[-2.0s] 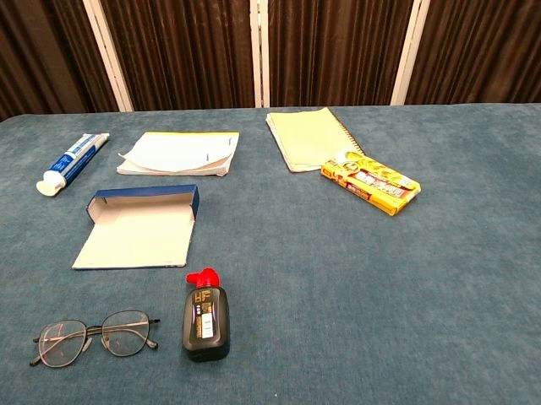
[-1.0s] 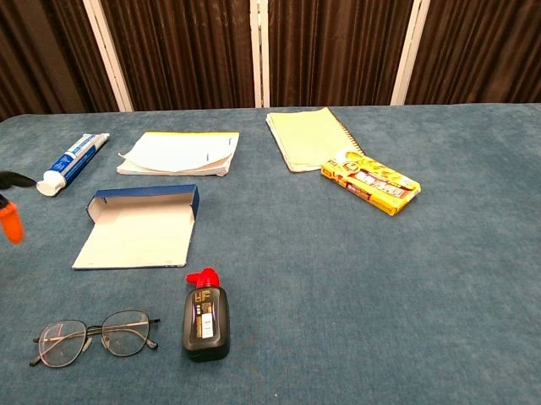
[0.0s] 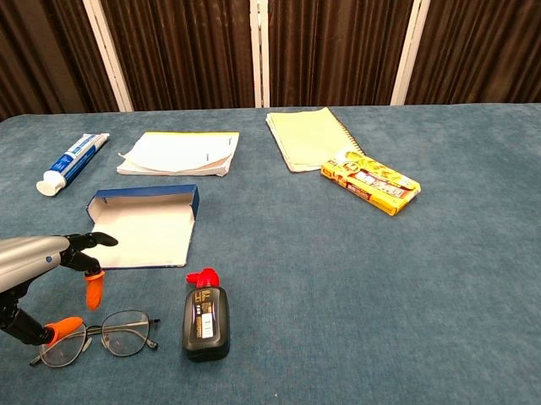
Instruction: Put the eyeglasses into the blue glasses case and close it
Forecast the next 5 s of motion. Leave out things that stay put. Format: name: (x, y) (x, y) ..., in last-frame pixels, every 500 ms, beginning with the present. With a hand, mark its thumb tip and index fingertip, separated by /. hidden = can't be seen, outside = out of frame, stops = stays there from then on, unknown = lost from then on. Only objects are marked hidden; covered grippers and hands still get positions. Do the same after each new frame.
thin-framed eyeglasses: (95, 339) (95, 339) (95, 340) (97, 327) (103, 294) (125, 231) (136, 215) (139, 209) (141, 217) (142, 217) (146, 213)
robot hand with orange fingertips: (82, 321)/(93, 308) (90, 328)/(101, 318) (98, 333)/(106, 325) (101, 320)/(104, 316) (101, 288)/(102, 284) (120, 226)/(122, 224) (133, 210)/(135, 209) (135, 204)/(143, 188) (133, 212)/(155, 155) (139, 217)/(167, 153) (148, 214)/(174, 153)

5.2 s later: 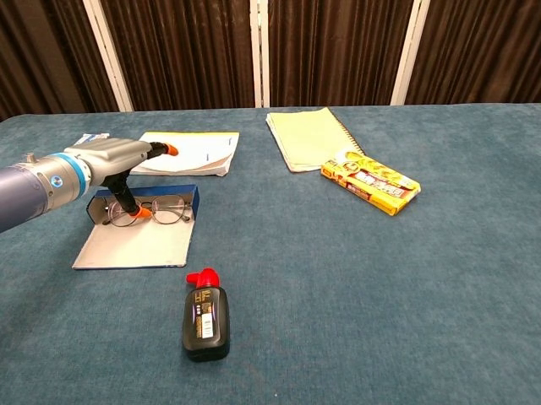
thin-framed eyeglasses: (147, 211) (150, 207) (150, 207) (150, 207) (150, 207) (150, 207) (150, 207) (150, 206) (151, 203) (155, 196) (155, 196)
blue glasses case: (139, 227) (139, 227) (139, 227) (139, 227) (139, 227) (139, 227) (139, 227) (139, 226) (142, 219) (149, 202) (148, 202)
robot hand with orange fingertips: (151, 213)/(178, 153) (154, 203)/(181, 143) (142, 207)/(172, 143) (121, 227)/(158, 156) (113, 255)/(155, 180) (123, 269)/(164, 195) (130, 272)/(168, 199) (132, 272)/(168, 201) (133, 256)/(166, 194) (134, 220)/(164, 175) (132, 220)/(145, 212)

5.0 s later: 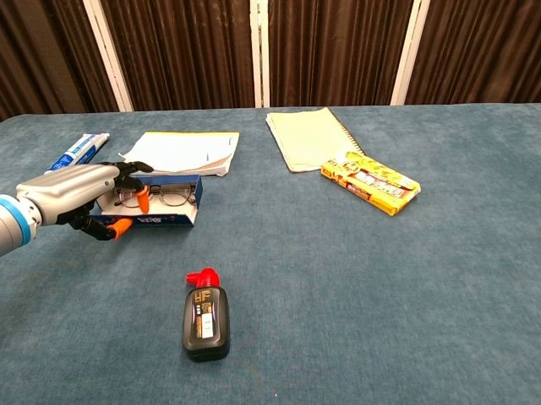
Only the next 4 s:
thin-framed eyeglasses: (155, 196) (153, 208) (126, 233) (107, 247) hidden hidden hidden hidden hidden
blue glasses case: (148, 202) (142, 213) (116, 234) (102, 250) (110, 253) (112, 254) (112, 254) (116, 244) (117, 241)
robot hand with orange fingertips: (132, 220)/(145, 212) (123, 226)/(131, 223) (84, 227)/(92, 226) (76, 236)/(85, 235) (98, 235)/(117, 210) (96, 232)/(136, 154) (96, 277)/(153, 202) (112, 261)/(150, 222) (96, 267)/(147, 194)

